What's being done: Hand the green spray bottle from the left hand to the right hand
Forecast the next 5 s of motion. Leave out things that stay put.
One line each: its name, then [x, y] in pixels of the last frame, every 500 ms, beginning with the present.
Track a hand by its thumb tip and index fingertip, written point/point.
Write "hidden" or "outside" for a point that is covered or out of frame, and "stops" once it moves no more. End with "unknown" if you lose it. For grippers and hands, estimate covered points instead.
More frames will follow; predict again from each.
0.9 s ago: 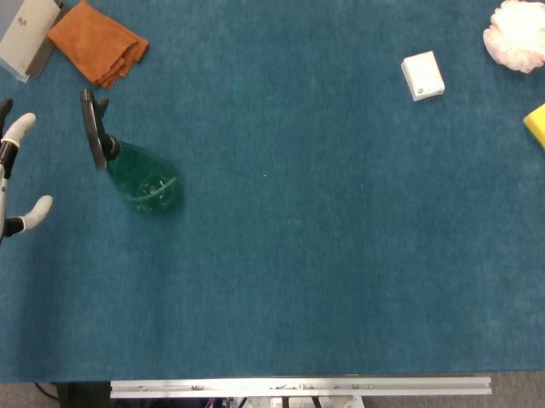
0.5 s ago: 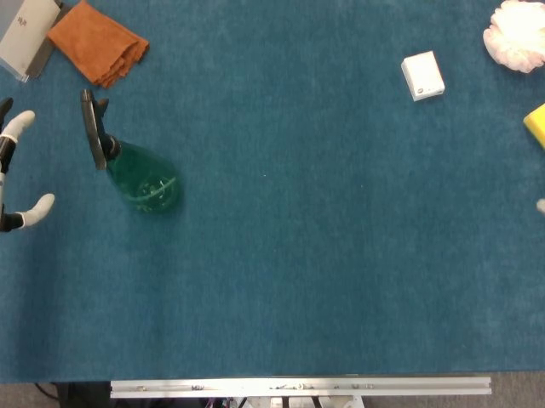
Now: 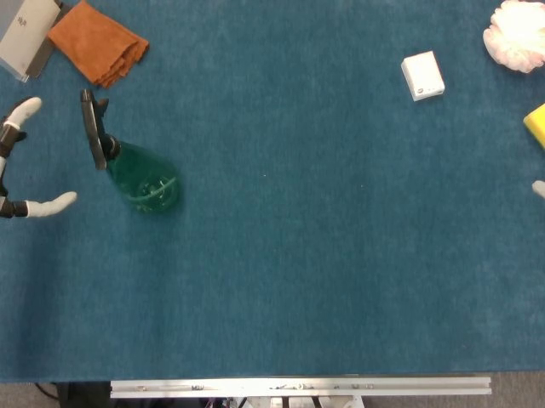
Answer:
green spray bottle: [134, 164] [134, 164] [134, 164] [134, 164] [134, 164] [135, 165] [137, 164] [156, 162] [196, 161] [226, 161] [244, 161]
left robot hand: [74, 196]/[38, 101] [104, 180]/[76, 83] [120, 184]/[100, 90] [131, 194]/[115, 102] [142, 203]/[129, 115] [151, 205]/[139, 122] [160, 203]/[152, 136] [180, 199]/[179, 147] [217, 198]/[216, 143] [244, 199]/[244, 143] [259, 197]/[259, 142]
right robot hand: [534, 185]/[543, 72] [537, 190]/[543, 75] [540, 190]/[543, 75] [541, 192]/[543, 76] [542, 194]/[543, 76] outside outside [491, 195]/[519, 67] [404, 191]/[427, 65] [326, 184]/[338, 60] [272, 173]/[280, 54]

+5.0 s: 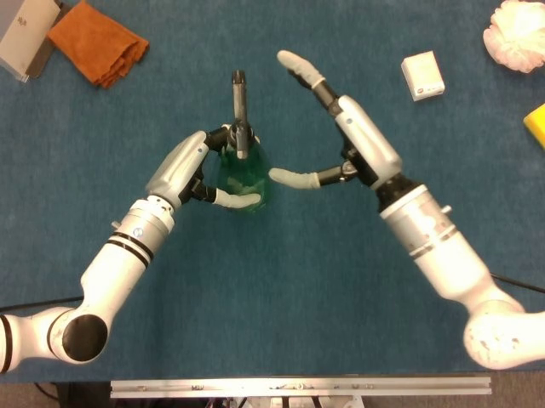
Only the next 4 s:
green spray bottle: [244, 161] [249, 160] [253, 159] [249, 156] [247, 153] [250, 150] [270, 144] [302, 137] [311, 135]
left robot hand: [259, 197]/[259, 142] [261, 197]/[260, 141] [265, 197]/[263, 139] [264, 193]/[262, 137] [263, 190]/[262, 133] [263, 193]/[258, 122] [255, 195]/[247, 105] [234, 192]/[228, 99] [216, 190]/[211, 97]
right robot hand: [272, 173]/[280, 54] [238, 160]/[248, 50] [220, 153]/[232, 48] [218, 137]/[215, 73] [218, 124]/[206, 87] [225, 117]/[213, 84] [245, 103]/[226, 76] [281, 86]/[251, 74] [302, 82]/[274, 82]

